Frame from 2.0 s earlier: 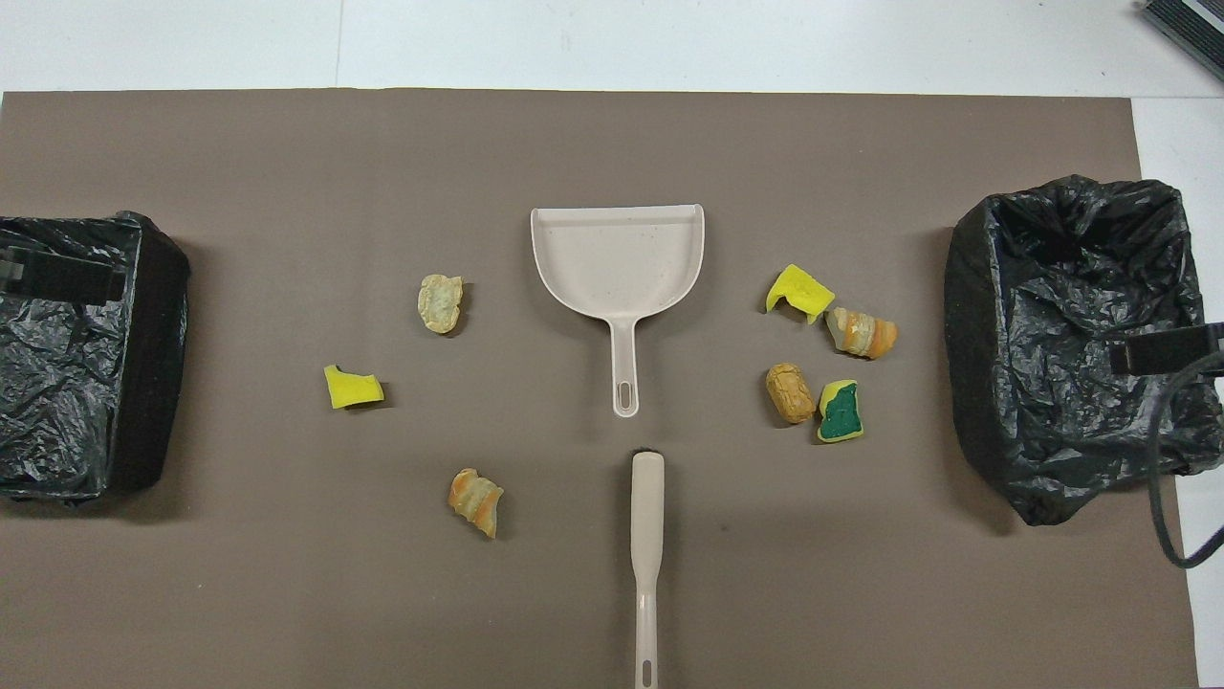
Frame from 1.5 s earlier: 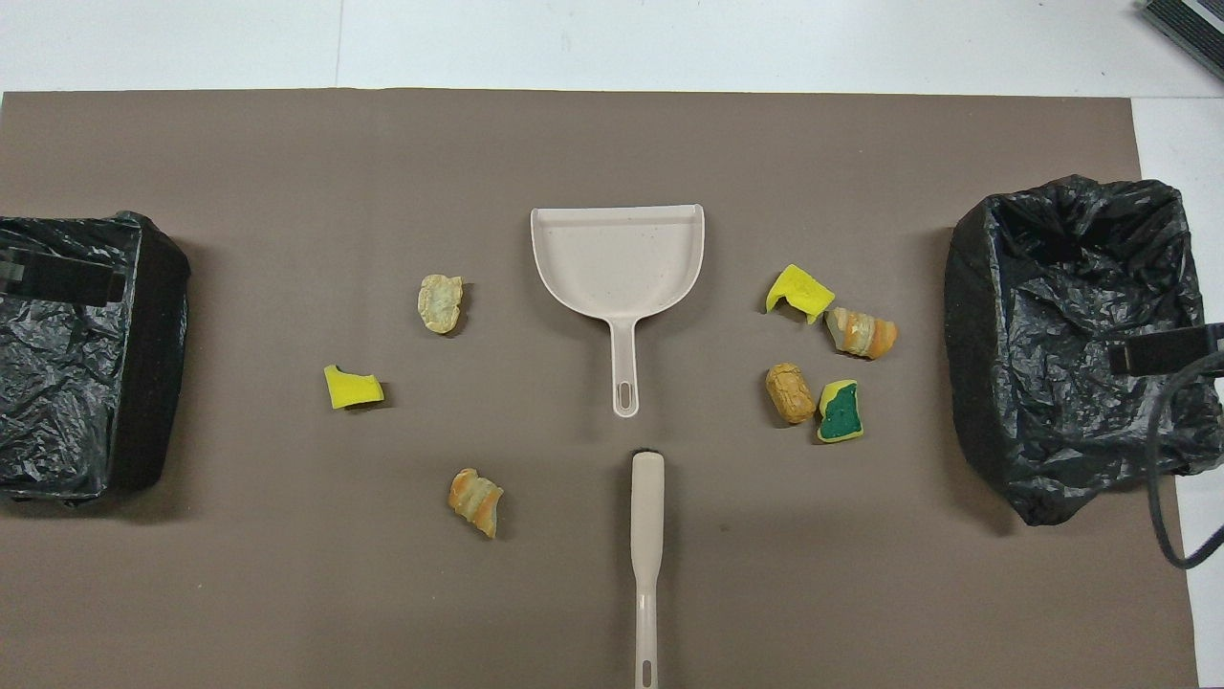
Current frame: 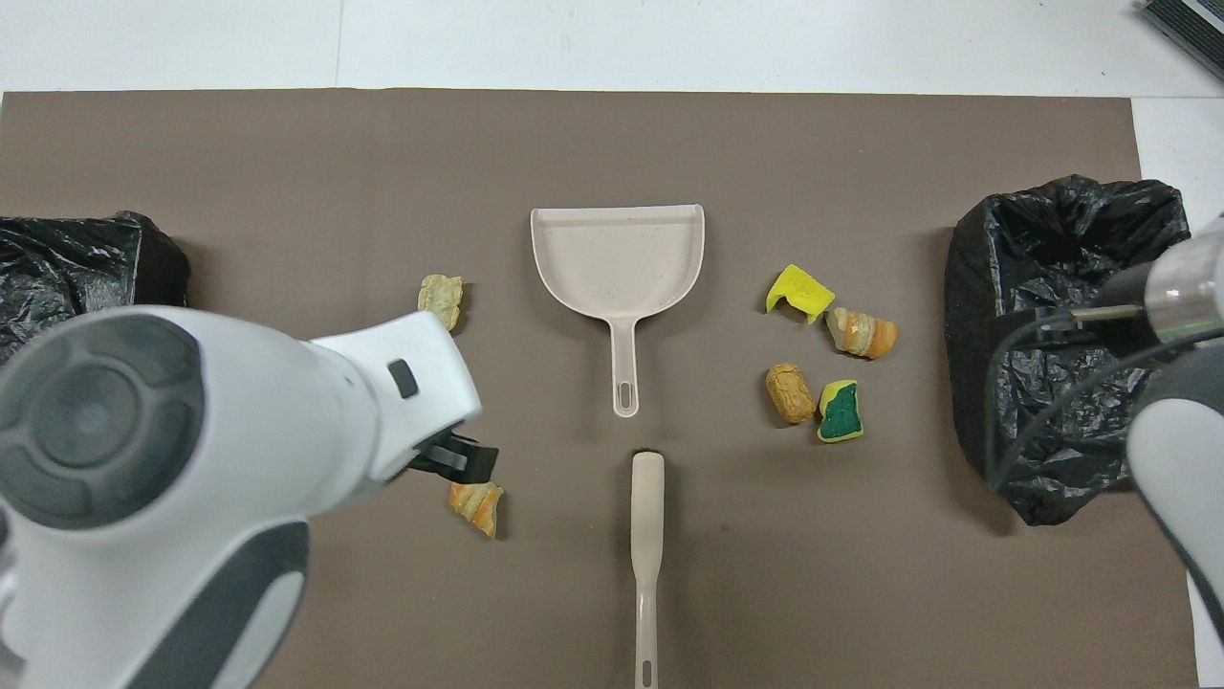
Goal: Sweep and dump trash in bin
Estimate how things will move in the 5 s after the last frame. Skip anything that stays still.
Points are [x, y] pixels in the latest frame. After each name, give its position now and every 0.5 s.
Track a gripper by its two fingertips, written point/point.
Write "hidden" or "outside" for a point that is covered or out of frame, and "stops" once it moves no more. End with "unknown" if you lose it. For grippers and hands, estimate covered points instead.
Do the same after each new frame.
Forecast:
beige dustpan: [618, 283] [618, 283] [618, 283] [618, 283] [612, 282] [626, 270] [665, 260] [756, 334] [748, 371] [723, 378] [657, 384]
beige hand brush: [646, 565] [646, 565] [646, 565] [646, 565] [646, 565] [645, 565] [643, 565] [629, 555] [555, 501] [502, 468] [355, 404]
robot's left gripper: [474, 455]/[378, 424] [586, 552]/[500, 528] [653, 604]/[576, 583] [664, 627]/[591, 606] [668, 635]/[598, 613] [661, 631]/[604, 613] [647, 620]/[613, 609] [625, 601]/[605, 596] [552, 553]/[531, 549] [431, 474]/[409, 472] [314, 431]/[292, 431]
robot's right gripper: [1067, 334]/[975, 337] [826, 302]/[750, 294] [703, 329]/[631, 321] [656, 365]/[586, 363] [641, 370]/[606, 370] [675, 336]/[653, 346] [793, 335]/[777, 356] [888, 365]/[881, 391] [867, 386]/[863, 412] [792, 399]/[788, 424] [732, 396]/[727, 419]

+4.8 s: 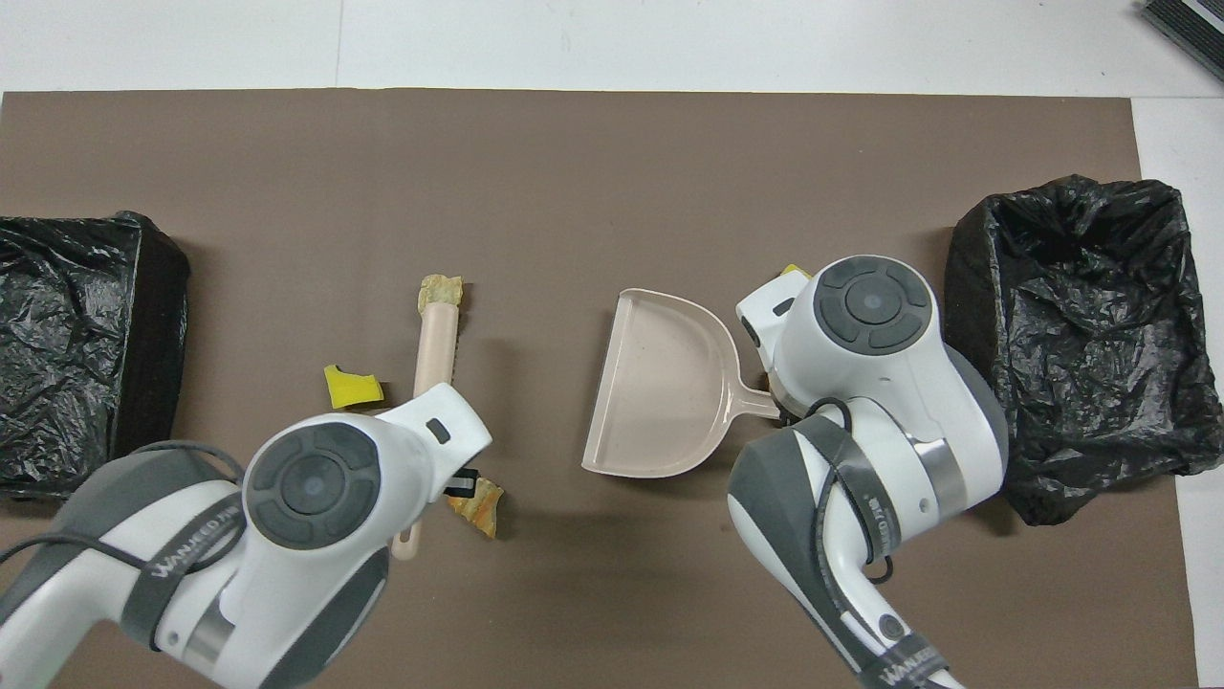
beige dustpan: [683, 387] [626, 381] stops
beige hand brush: [425, 421] [269, 383] [247, 388] [282, 448] [339, 451] [405, 451] [440, 470] [476, 555] [485, 534] [474, 475] [476, 455]
yellow sponge wedge: [352, 387] [352, 387] [352, 387] [352, 386] [380, 379] [427, 369] [473, 370] [474, 373] [474, 373] [476, 366] [496, 350]
striped croissant wedge: [476, 501] [476, 501] [476, 501] [476, 501] [476, 501] [476, 501] [476, 501] [476, 501] [472, 459] [464, 409] [477, 383]
robot's left gripper: [365, 446]/[342, 445] [268, 427]/[245, 428] [250, 438]/[227, 439] [297, 487]/[276, 492] [404, 491]/[385, 498] [466, 486]/[446, 491] [476, 531]/[455, 539] [525, 600]/[508, 616] [551, 557]/[540, 575] [510, 481]/[496, 496] [513, 485]/[495, 492]
robot's right gripper: [749, 397]/[744, 421] [724, 395]/[719, 418] stops

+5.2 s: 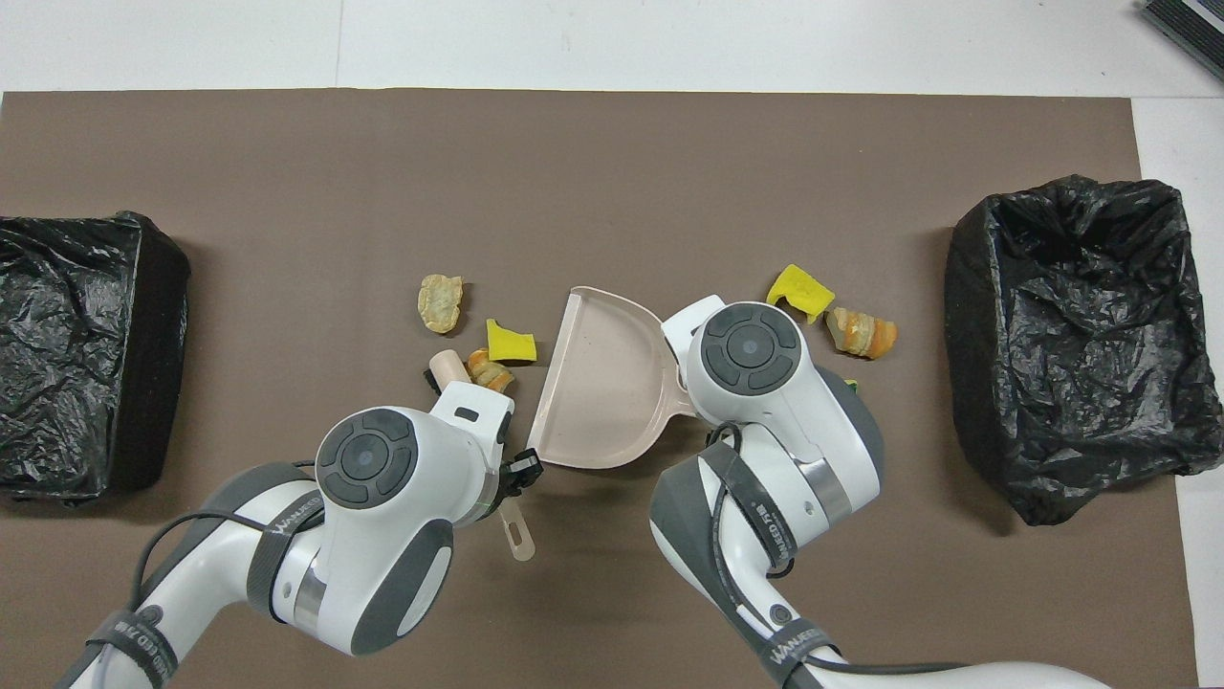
beige dustpan: [624, 383] [624, 383] [624, 383] [624, 383] [624, 383] [624, 383] [624, 383] [624, 383] [625, 384] [629, 385] [654, 375]
beige hand brush: [482, 452] [510, 457] [518, 462] [460, 413] [352, 324] [371, 314] [438, 343] [511, 379] [540, 389] [519, 378] [503, 393]
yellow sponge wedge: [509, 343] [552, 323] [553, 323] [553, 323] [553, 323] [553, 323] [568, 328] [600, 336] [618, 341] [627, 344] [653, 332]
pale bread piece: [442, 302] [442, 302] [442, 302] [442, 302] [442, 302] [449, 308] [489, 329] [555, 360] [584, 373] [581, 377] [603, 364]
striped croissant wedge: [490, 375] [560, 387] [594, 406] [600, 411] [600, 411] [600, 411] [600, 411] [600, 411] [604, 415] [611, 417] [634, 408]
robot's left gripper: [516, 490]/[497, 492] [515, 506]/[497, 500] [516, 520]/[498, 512] [435, 455]/[415, 448] [335, 366]/[315, 361] [355, 354]/[337, 349] [443, 392]/[426, 384] [534, 445]/[516, 438] [535, 430]/[516, 425] [515, 422]/[496, 419] [502, 432]/[482, 432]
robot's right gripper: [725, 402]/[719, 425] [725, 402]/[719, 425] [725, 403]/[719, 426] [725, 403]/[719, 426] [725, 403]/[719, 426] [725, 403]/[719, 426] [725, 403]/[719, 426] [725, 403]/[719, 426] [729, 405]/[723, 428] [730, 405]/[724, 428] [771, 397]/[764, 420]

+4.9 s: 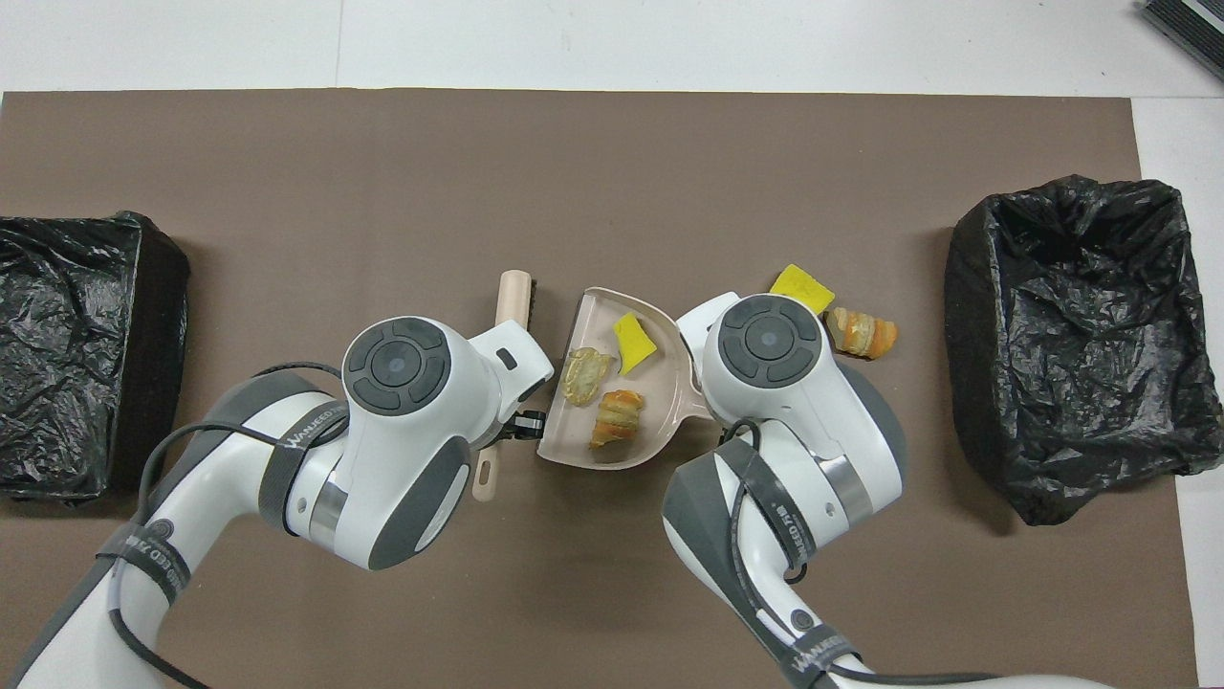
beige dustpan: [635, 385] [697, 352] [921, 299] [1102, 318] [1206, 351] [1211, 370] [1215, 327] [1104, 273] [890, 260] [688, 263] [594, 274]
beige hand brush: [501, 381] [508, 423] [579, 570] [597, 607] stops
yellow sponge wedge: [633, 343] [701, 306] [923, 250] [1095, 265] [1163, 307] [1097, 353] [1072, 356] stops
pale bread piece: [585, 375] [646, 337] [855, 274] [1028, 302] [1091, 349] [1038, 387] [1038, 387] [1038, 387] hidden hidden [1038, 387]
striped croissant wedge: [616, 417] [676, 386] [877, 339] [1053, 359] [1154, 397] [1139, 429] [1089, 419] hidden hidden [1075, 415] [1075, 415]
robot's left gripper: [502, 425]/[482, 424] [540, 500]/[520, 501] [600, 636]/[579, 639] [620, 679]/[600, 681] [624, 677]/[603, 679] [628, 634]/[575, 640] [577, 511]/[493, 508] [422, 383]/[326, 366] [169, 334]/[56, 303] [54, 323]/outside [41, 322]/outside
robot's right gripper: [746, 403]/[740, 426] [860, 375]/[850, 400] [1075, 358]/[1061, 385] outside outside outside outside outside [1013, 341]/[986, 360] [706, 373]/[679, 376] [593, 370]/[568, 370]

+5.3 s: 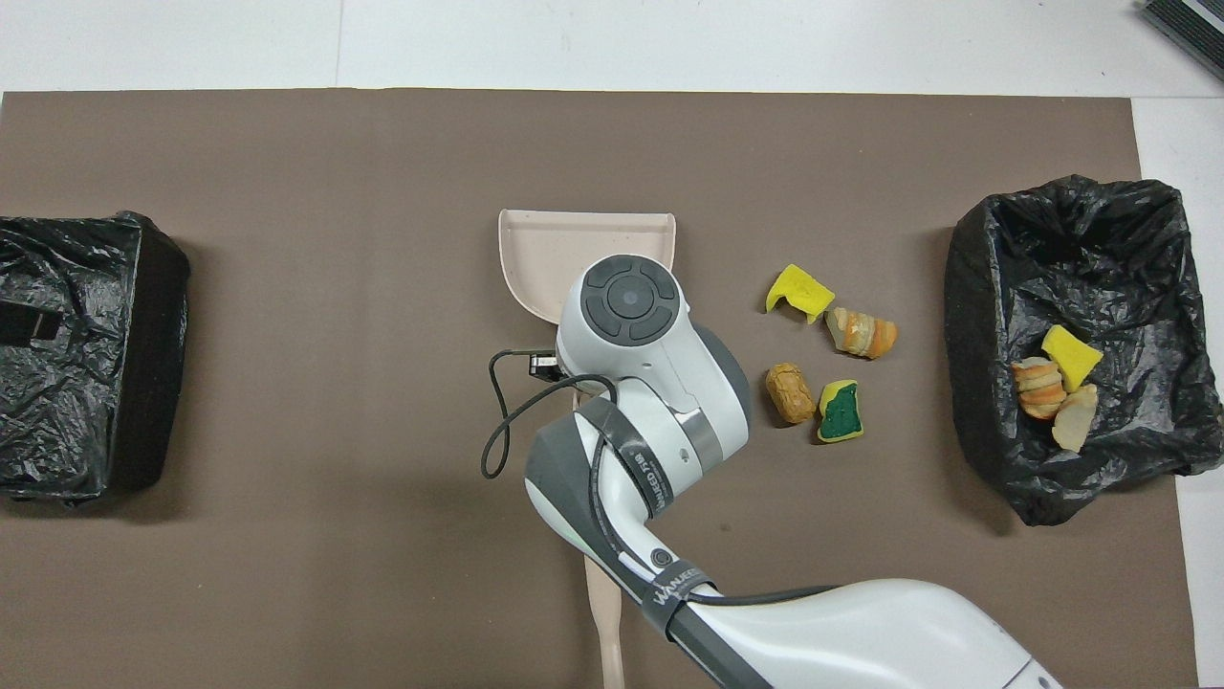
beige hand brush: [604, 609] [604, 609] [604, 609] [604, 609] [604, 609] [604, 609] [602, 608] [665, 572] [796, 490] [854, 453] [938, 367]
robot's left gripper: [40, 322]/outside [40, 322]/outside [40, 322]/outside [41, 322]/outside [42, 322]/outside [44, 322]/outside [46, 319]/outside [49, 314]/outside [55, 313]/outside [131, 293]/[16, 266] [398, 276]/[301, 256]
robot's right gripper: [596, 379]/[572, 378] [611, 385]/[552, 384] [659, 436]/[578, 442] [646, 595]/[569, 605] [651, 657]/[577, 666] [641, 674]/[583, 683] [620, 676]/[600, 679] [664, 649]/[641, 650] [825, 548]/[802, 549] [970, 438]/[947, 445] [961, 395]/[940, 403]

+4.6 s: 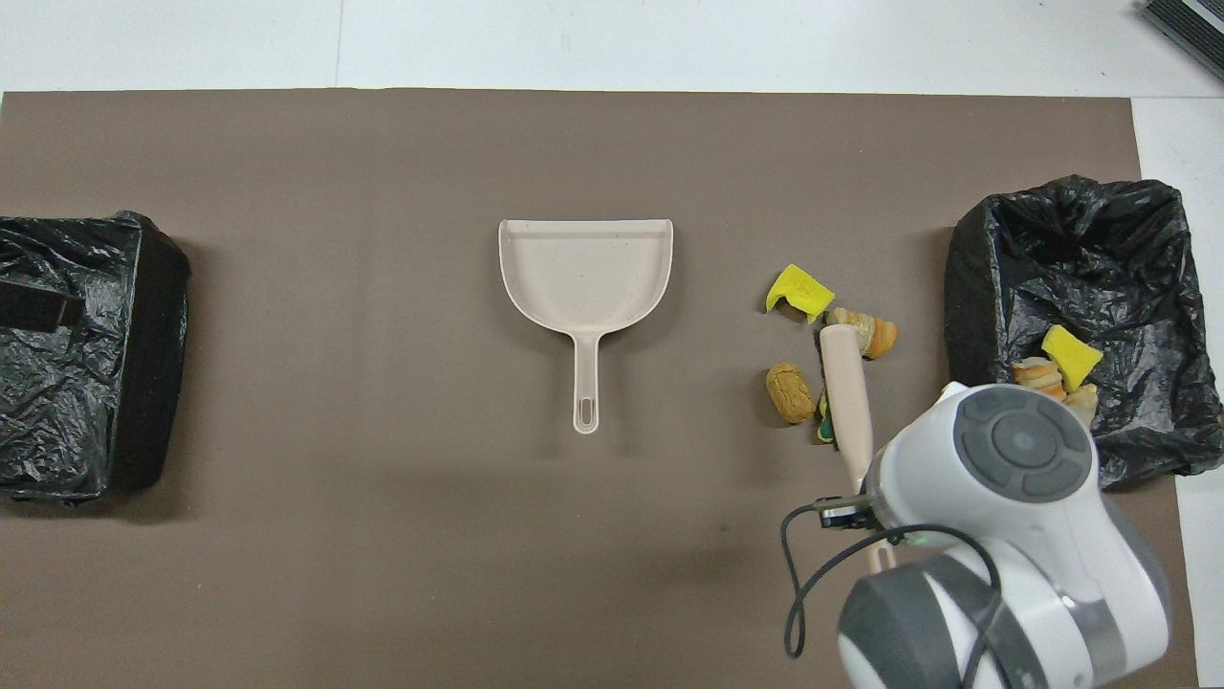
beige dustpan: [585, 297] [585, 297] [585, 297] [585, 297] [585, 297] [586, 297] [589, 293] [571, 285] [548, 294] [552, 322] [558, 340]
beige hand brush: [857, 452] [947, 352] [881, 367] [869, 373] [893, 391] [876, 409] [830, 408] [836, 408] [868, 427] [847, 450] [810, 455]
notched yellow sponge piece: [799, 293] [797, 293] [770, 292] [755, 291] stops
striped croissant piece: [863, 333] [858, 334] [815, 346] [790, 353] [788, 354] [788, 354] [766, 354] [753, 354] [753, 354] [753, 354] [742, 352]
small brown bread roll: [788, 392] [788, 392] [787, 394] [785, 396] [784, 398] [783, 398] [757, 399] [740, 400] [740, 400] [740, 400] [727, 398]
green and yellow sponge piece: [840, 411] [840, 411] hidden [840, 411] [840, 411] [834, 411] [799, 411] [787, 414] [795, 416] [786, 418] [765, 417]
robot's left gripper: [191, 281]/[79, 255] [451, 284]/[359, 267] [586, 329]/[508, 319] [605, 337]/[531, 328] [624, 360]/[554, 351] [604, 364]/[567, 359] [589, 356]/[565, 353] [523, 352]/[500, 340] [482, 356]/[465, 337] [480, 361]/[470, 338] [473, 371]/[468, 347]
robot's right gripper: [986, 418]/[964, 425] [951, 398]/[931, 406] [890, 417]/[872, 424] [904, 430]/[883, 436] [939, 454]/[918, 461] [897, 464]/[877, 469] [827, 466]/[806, 468] [888, 473]/[865, 476] [905, 504]/[883, 507] [867, 510]/[847, 512] [822, 513]/[802, 514]

